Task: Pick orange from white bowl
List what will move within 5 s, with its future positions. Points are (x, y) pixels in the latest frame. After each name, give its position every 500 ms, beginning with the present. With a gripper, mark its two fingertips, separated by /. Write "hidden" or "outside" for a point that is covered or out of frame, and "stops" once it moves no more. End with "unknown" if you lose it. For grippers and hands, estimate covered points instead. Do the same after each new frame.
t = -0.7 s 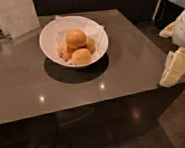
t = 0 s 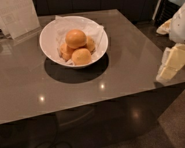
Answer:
robot gripper: (161, 80)/(158, 32) (149, 72)/(145, 26) (137, 63)/(133, 20) (122, 56)/(117, 18) (104, 53)/(98, 20) (98, 51)/(92, 21) (90, 51)/(85, 23) (83, 52)/(77, 26) (80, 53)/(74, 30) (78, 53)/(73, 32) (78, 53)/(73, 32)

